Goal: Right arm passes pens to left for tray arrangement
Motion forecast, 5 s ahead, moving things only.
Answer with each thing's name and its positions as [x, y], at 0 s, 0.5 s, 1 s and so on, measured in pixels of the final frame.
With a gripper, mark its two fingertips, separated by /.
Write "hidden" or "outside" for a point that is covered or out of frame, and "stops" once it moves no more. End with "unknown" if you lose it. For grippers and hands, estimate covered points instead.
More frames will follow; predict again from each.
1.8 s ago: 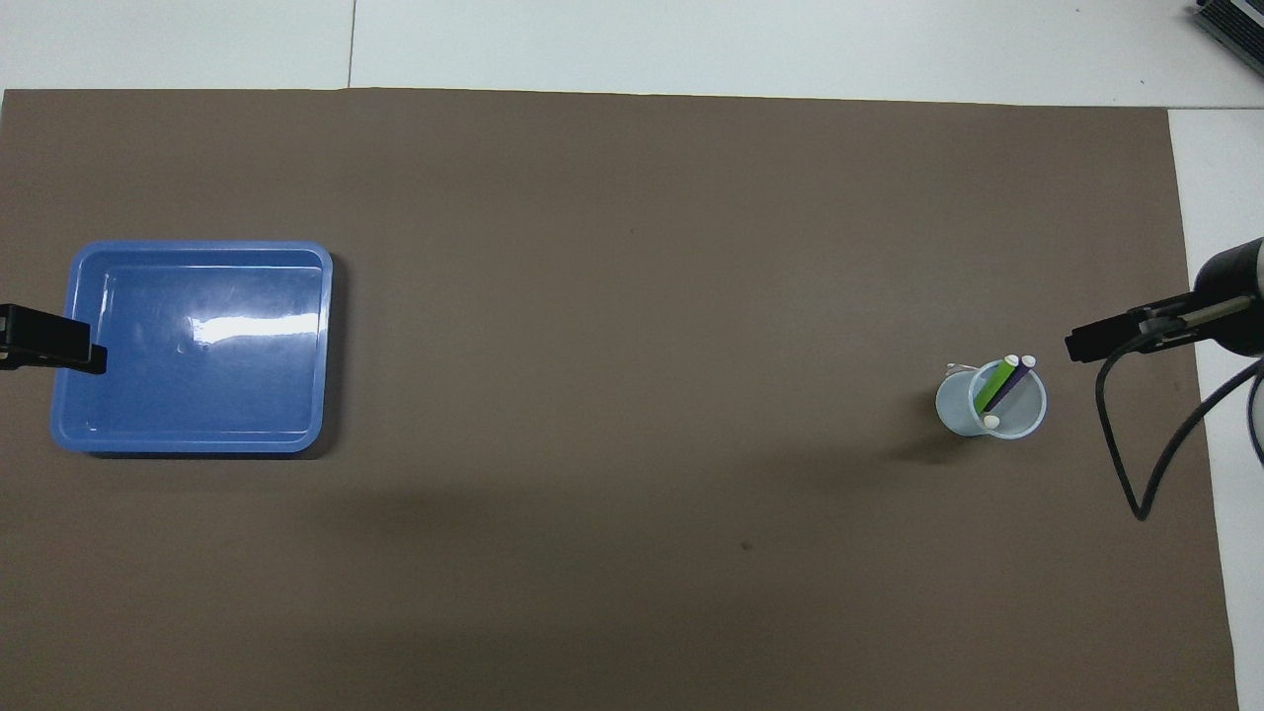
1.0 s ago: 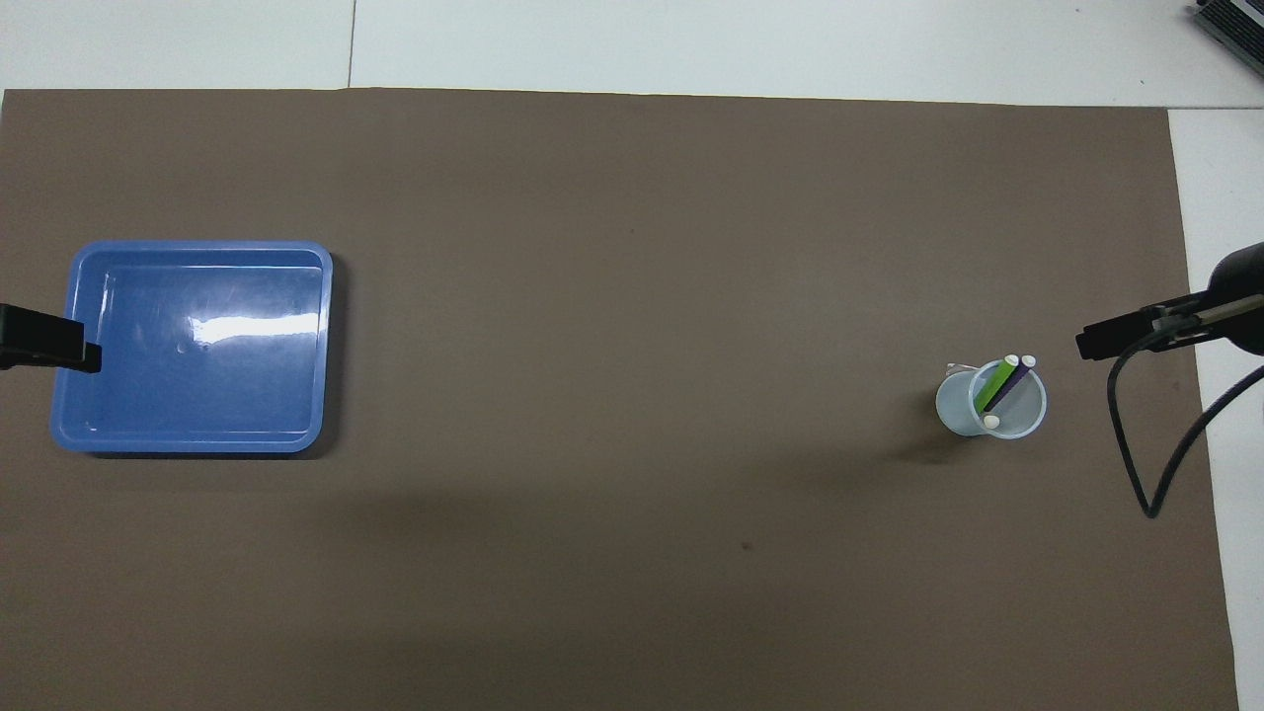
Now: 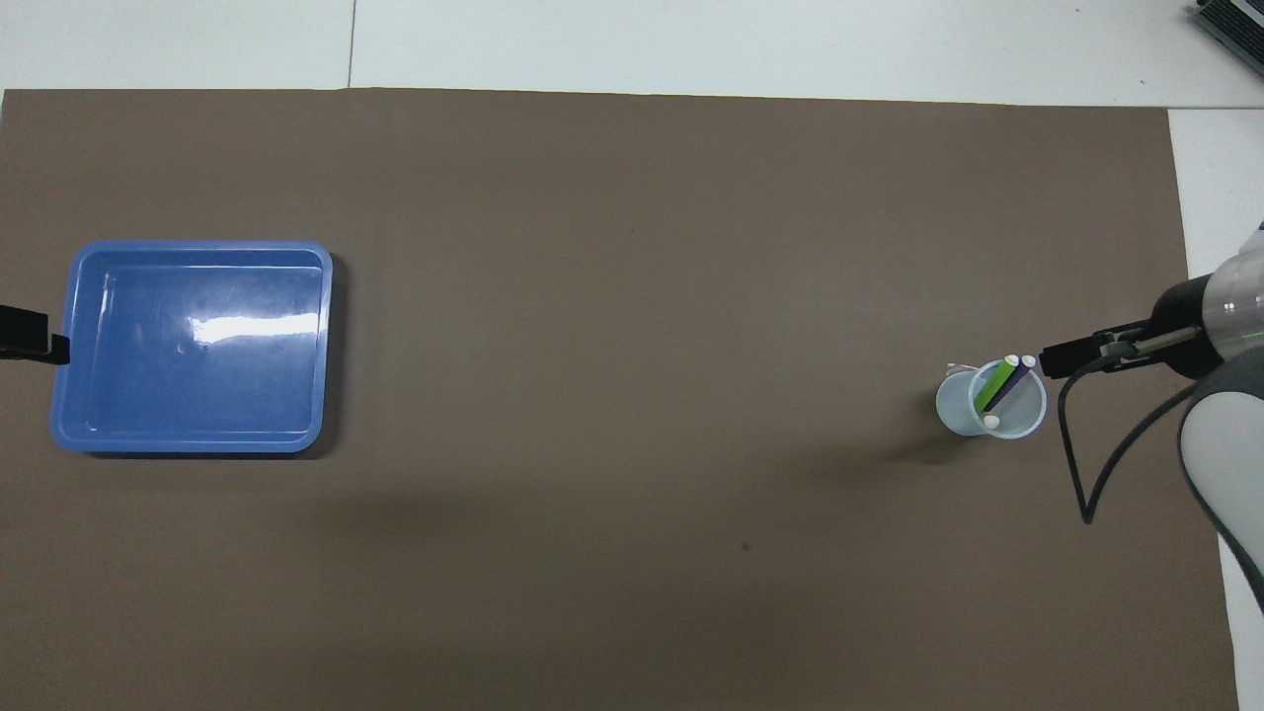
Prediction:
yellow marker: [980, 403] [980, 403] [980, 403] [980, 403] [980, 403] [982, 401] [988, 397] [1036, 384] [1031, 378] [866, 382] [692, 413]
purple marker: [1003, 389] [1003, 389] [1003, 389] [1003, 389] [1003, 389] hidden hidden [988, 405] [983, 410] hidden hidden
robot's left gripper: [56, 344]/outside [98, 340]/outside [173, 319]/[67, 344] [210, 314]/[116, 352] [239, 311]/[149, 357] [278, 324]/[198, 379] [348, 328]/[315, 428] [383, 308]/[386, 418] [390, 306]/[395, 417] [405, 303]/[413, 416] [478, 307]/[481, 415]
robot's right gripper: [1118, 361]/[1036, 371] [1067, 407]/[999, 397] [1027, 412]/[976, 402] [1021, 419]/[973, 405] [1011, 422]/[970, 410] [996, 421]/[981, 417] [1001, 419]/[987, 415] [1082, 399]/[1065, 396] [1045, 402]/[1028, 399] [857, 405]/[841, 401] [706, 448]/[688, 449]

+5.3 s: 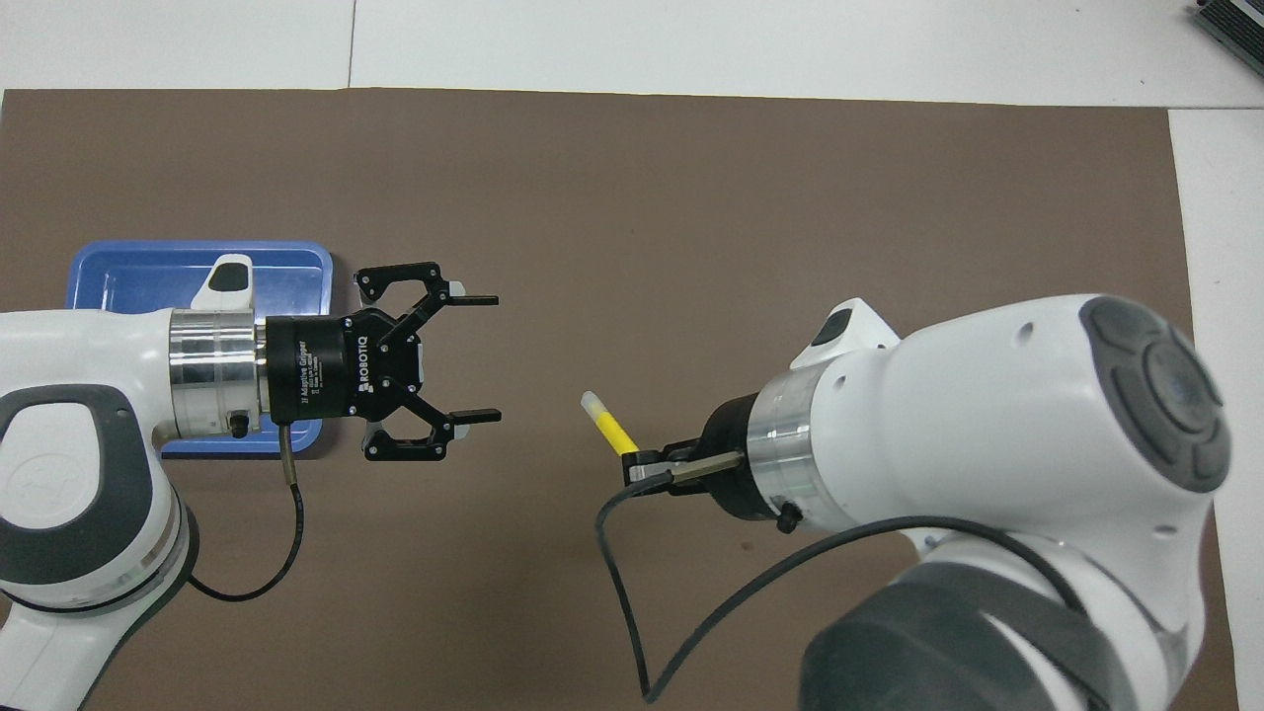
yellow marker: [618, 438] [581, 468] [580, 461] [577, 446] [577, 446] [578, 445] [581, 449] [584, 456] [581, 460] [579, 483] [496, 520]
robot's left gripper: [499, 300]/[502, 406] [541, 324]/[536, 427] [568, 357]/[558, 457] [573, 369]/[563, 463] [578, 380]/[570, 455] [582, 388]/[575, 452] [583, 407]/[578, 448] [585, 437]/[581, 457] [588, 443]/[584, 463] [573, 467]/[565, 484] [509, 516]/[495, 521]
robot's right gripper: [635, 487]/[616, 490] [615, 505]/[597, 509] [612, 497]/[594, 501] [610, 485]/[592, 489] [610, 484]/[592, 488] [610, 484]/[592, 488] [613, 478]/[594, 481] [617, 475]/[599, 479] [646, 473]/[574, 483] [743, 401]/[651, 416] [911, 346]/[829, 379]

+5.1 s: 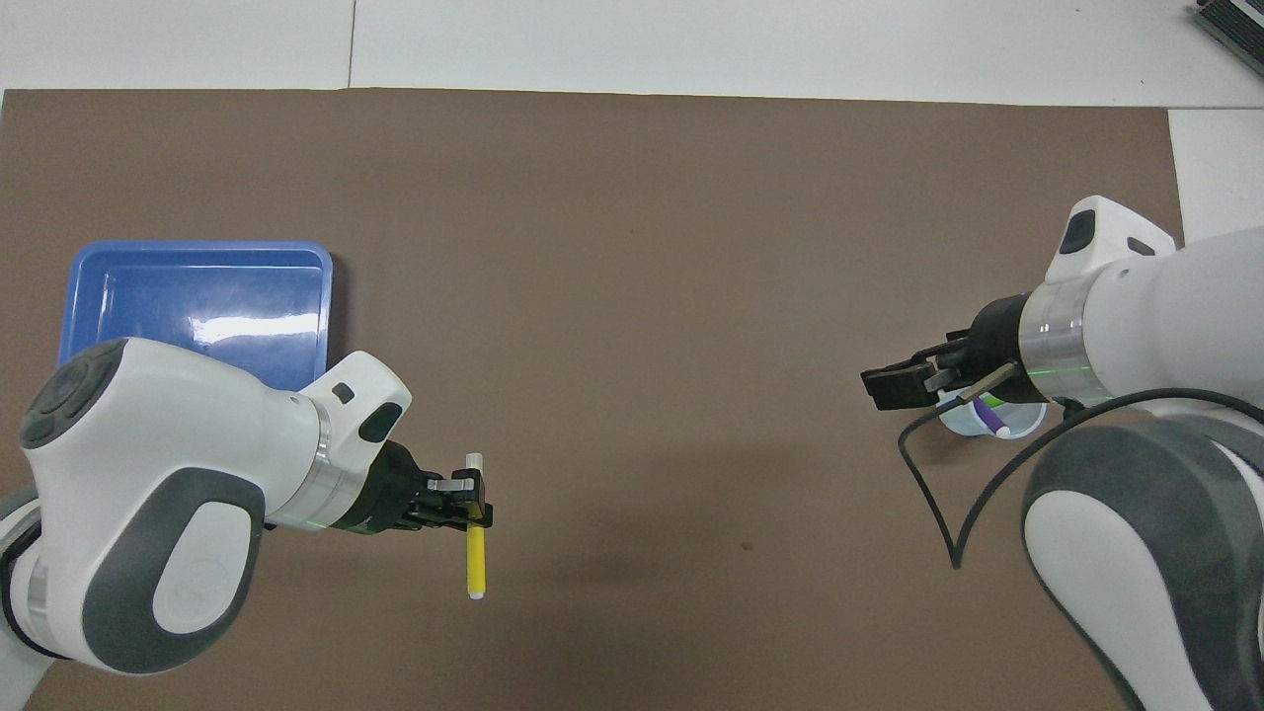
yellow marker: [476, 527] [389, 500] [321, 458] [288, 416] [274, 393] [264, 379] [257, 371] [239, 371] [220, 369] stops
purple marker: [984, 411] [984, 411] [984, 411] [984, 411] [984, 411] [984, 411] [1001, 396] [983, 386] [857, 378] [630, 393] [567, 393]
robot's left gripper: [494, 516]/[480, 520] [399, 495]/[383, 491] [332, 455]/[315, 452] [288, 405]/[273, 404] [285, 385]/[270, 384] [272, 371]/[258, 371] [277, 366]/[247, 365] [289, 360]/[231, 360] [315, 326]/[257, 353] [372, 303]/[335, 366] [411, 307]/[377, 389]
robot's right gripper: [940, 343]/[861, 380] [1007, 390]/[941, 403] [1019, 410]/[962, 404] [1021, 419]/[971, 414] [1019, 434]/[974, 430] [1001, 434]/[987, 433] [1028, 416]/[1014, 418] [1028, 414]/[1012, 416] [857, 407]/[841, 411] [660, 434]/[643, 439] [600, 441]/[583, 447]

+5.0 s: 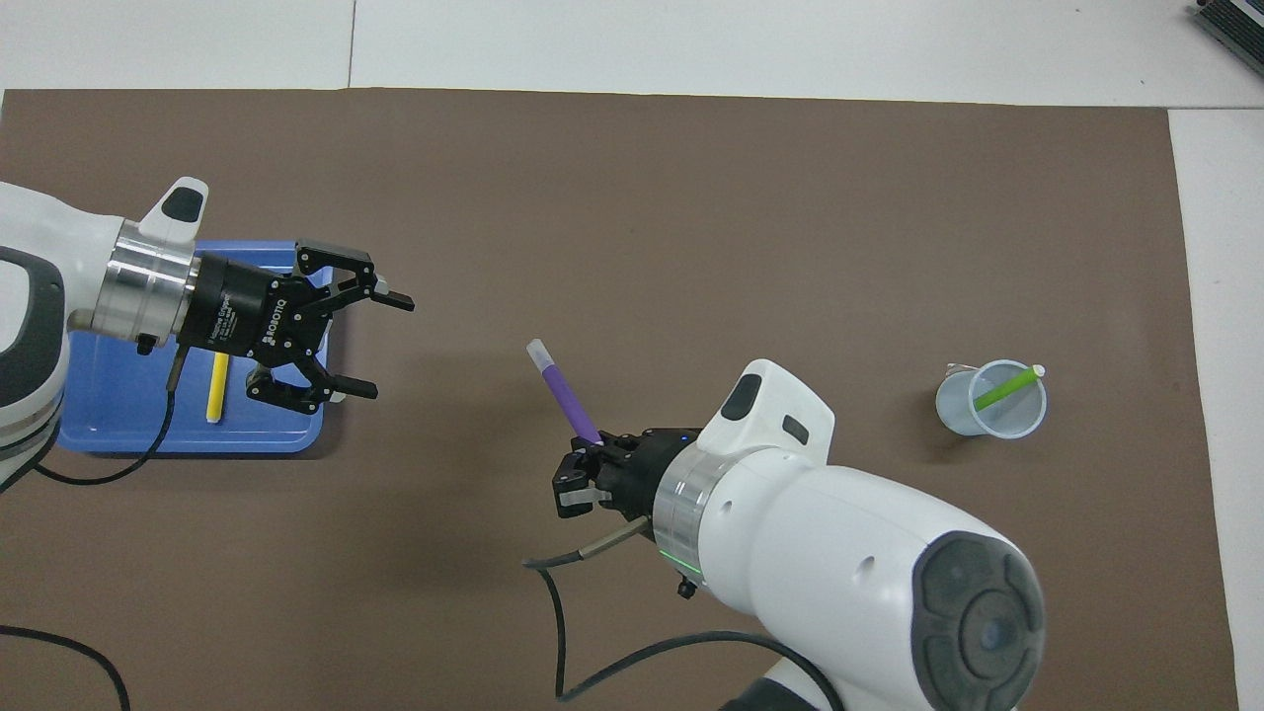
purple marker: [565, 393] [569, 394] [573, 396] [578, 397] [579, 397] [580, 398] [582, 399] [584, 398] [585, 397] [562, 399] [481, 428]
robot's left gripper: [412, 307]/[378, 390] [484, 327]/[444, 409] [573, 348]/[531, 428] [590, 359]/[561, 418] [587, 369]/[568, 408] [584, 372]/[572, 399] [583, 376]/[576, 393] [582, 374]/[575, 391] [578, 371]/[571, 388] [568, 367]/[560, 384] [492, 425]/[479, 434]
robot's right gripper: [601, 441]/[584, 446] [604, 439]/[587, 444] [605, 437]/[588, 443] [606, 437]/[589, 442] [607, 435]/[590, 441] [610, 432]/[593, 439] [613, 428]/[597, 435] [630, 416]/[598, 431] [702, 378]/[614, 411] [848, 309]/[773, 354] [975, 311]/[911, 354]

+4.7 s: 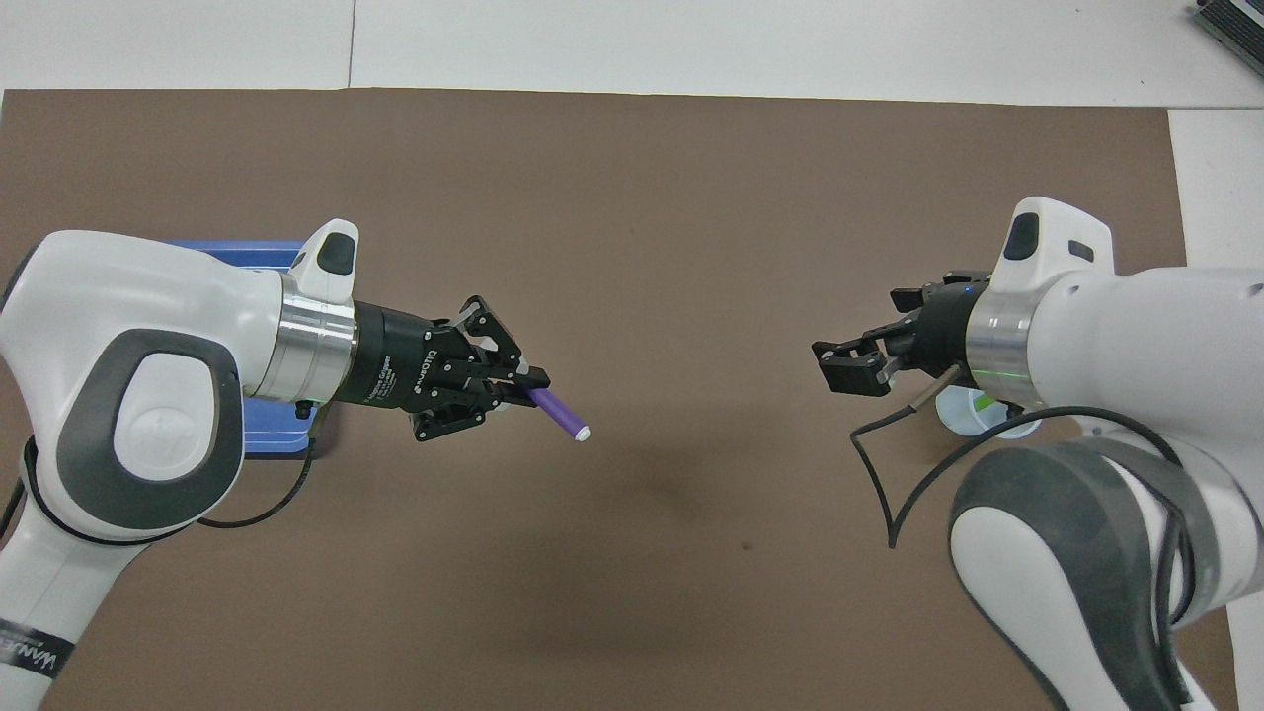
purple marker: [547, 401] [439, 445] [364, 459] [234, 435] [175, 410] [158, 376] [156, 357] [151, 352] stops
green marker: [1005, 389] [1005, 389] [1005, 389] [1005, 389] [1005, 389] [1005, 389] [1006, 389] [1010, 393] [1010, 387] [968, 377] [819, 385]
robot's left gripper: [545, 376]/[536, 392] [455, 446]/[440, 450] [333, 453]/[318, 450] [227, 437]/[212, 433] [180, 413]/[165, 410] [167, 378]/[153, 376] [163, 356]/[149, 354] [151, 346]/[136, 346] [179, 345]/[116, 347] [185, 316]/[117, 333] [235, 279]/[175, 327]
robot's right gripper: [892, 301]/[820, 351] [1013, 332]/[964, 361] [1049, 367]/[1035, 373] [1056, 370]/[1024, 374] [1047, 364]/[1015, 361] [1049, 366]/[1018, 362] [1043, 373]/[1020, 370] [1038, 373]/[1024, 371] [1045, 345]/[1028, 344] [1030, 337]/[1012, 338] [853, 356]/[833, 354]

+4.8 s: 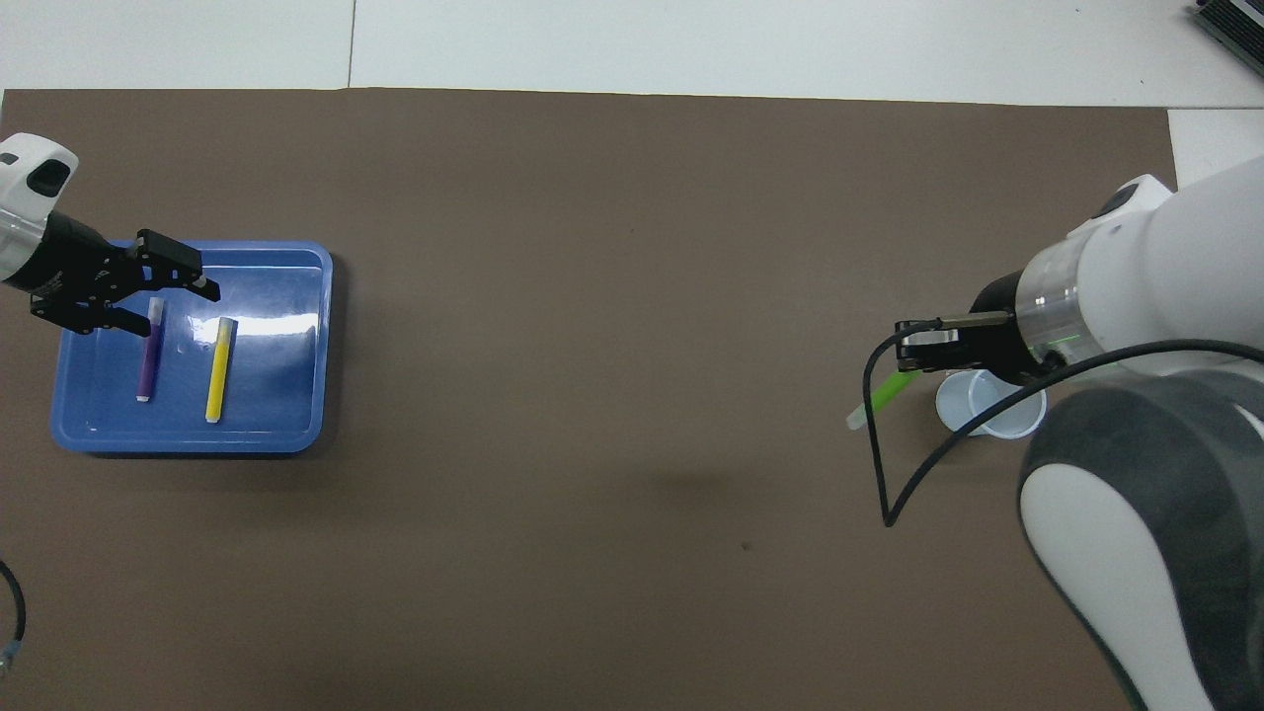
green marker: [891, 391] [686, 375] [579, 379] [562, 363] [567, 350] [567, 350] [567, 349] [569, 350] [571, 363] stops
robot's left gripper: [211, 293]/[145, 326] [275, 249]/[232, 327] [341, 227]/[320, 324] [422, 272]/[407, 370] [522, 297]/[514, 398] [567, 303]/[564, 402] [570, 312]/[568, 394] [579, 333]/[579, 398] [580, 350]/[580, 372] stops
robot's right gripper: [921, 359]/[902, 359] [731, 346]/[712, 339] [587, 396]/[570, 387] [609, 357]/[594, 348] [609, 351]/[594, 343] [608, 352]/[594, 343] [609, 352]/[593, 344] [610, 351]/[595, 343] [610, 352]/[594, 345] [608, 353]/[593, 346] [644, 361]/[589, 332]

